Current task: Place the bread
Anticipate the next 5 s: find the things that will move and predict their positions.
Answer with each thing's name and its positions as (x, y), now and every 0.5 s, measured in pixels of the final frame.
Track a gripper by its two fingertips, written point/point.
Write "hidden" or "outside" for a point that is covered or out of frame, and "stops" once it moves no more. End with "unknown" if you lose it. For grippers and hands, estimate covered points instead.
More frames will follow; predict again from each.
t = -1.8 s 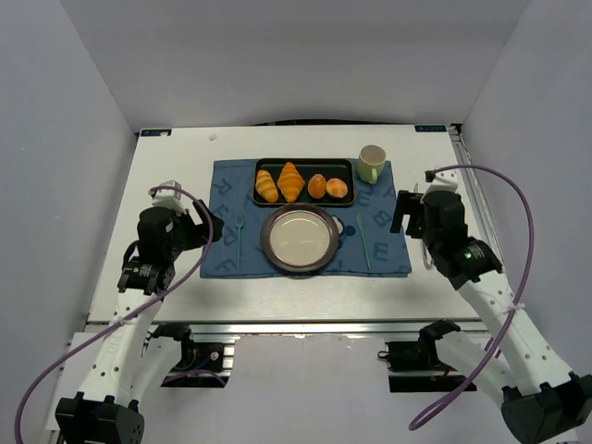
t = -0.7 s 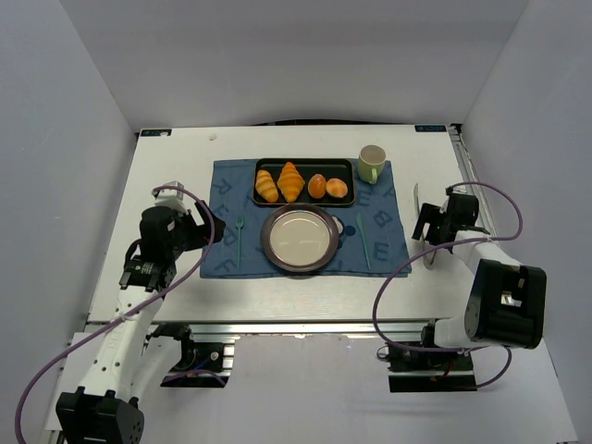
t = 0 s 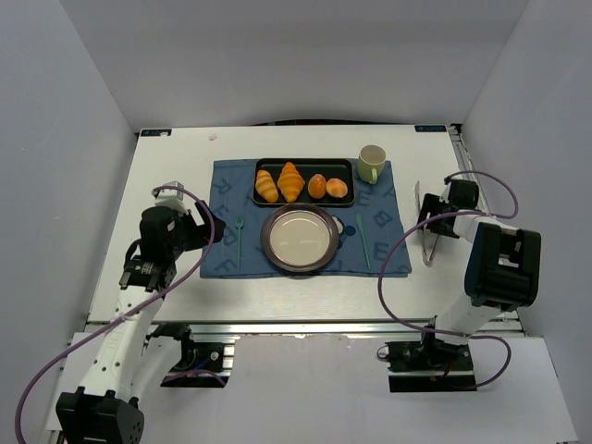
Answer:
metal tongs: (430, 222) (432, 217) (417, 207) (377, 199) (333, 194) (313, 192) (309, 196) (308, 194) (308, 188) (318, 225) (321, 253)
large croissant: (290, 182) (290, 182) (290, 182) (290, 182) (290, 182) (289, 182) (289, 182) (288, 177) (286, 168) (290, 203) (292, 235)
robot's right gripper: (419, 226)/(440, 231) (421, 226)/(438, 230) (424, 201)/(440, 204) (363, 206)/(379, 205) (323, 200)/(339, 197) (305, 196)/(321, 193) (306, 205)/(315, 203) (307, 203)/(312, 202) (302, 186)/(307, 185) (318, 227)/(323, 225) (322, 262)/(326, 260)

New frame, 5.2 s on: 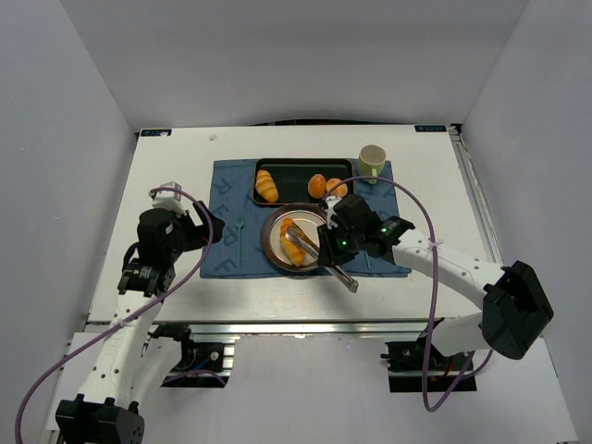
metal tongs: (320, 257) (321, 251) (321, 235) (320, 207) (328, 191) (327, 202) (327, 202) (328, 207) (327, 198) (327, 199) (337, 229)
oval bread roll: (317, 186) (317, 186) (317, 186) (317, 186) (317, 186) (317, 186) (317, 186) (317, 186) (314, 177) (311, 177) (316, 206)
robot's right gripper: (318, 262)/(325, 260) (314, 261)/(327, 256) (314, 248)/(329, 242) (310, 213)/(328, 211) (322, 194)/(339, 193) (318, 199)/(335, 198) (319, 201)/(334, 200) (326, 212)/(336, 211) (326, 206)/(331, 205) (322, 200)/(328, 199) (335, 229)/(341, 227)

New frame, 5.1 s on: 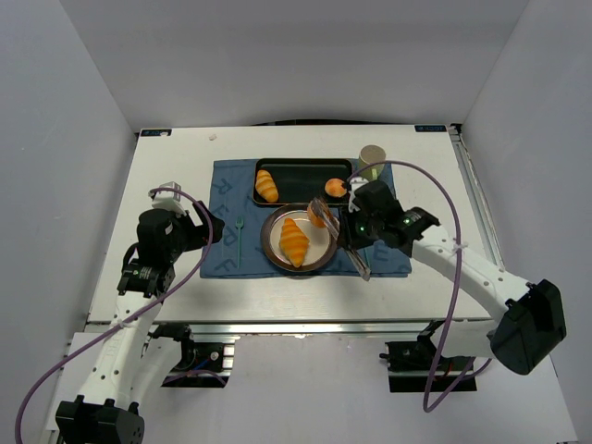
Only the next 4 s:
metal tongs: (340, 238) (344, 253) (344, 248) (345, 236) (420, 219) (427, 222) stops
oval bread roll: (317, 215) (320, 235) stops
robot's right gripper: (338, 242)/(345, 241) (339, 258)/(348, 256) (335, 256)/(347, 253) (338, 239)/(352, 236) (413, 220)/(428, 224) (417, 227)/(431, 232) (416, 224)/(433, 230) (422, 207)/(449, 217) (407, 212)/(431, 222)

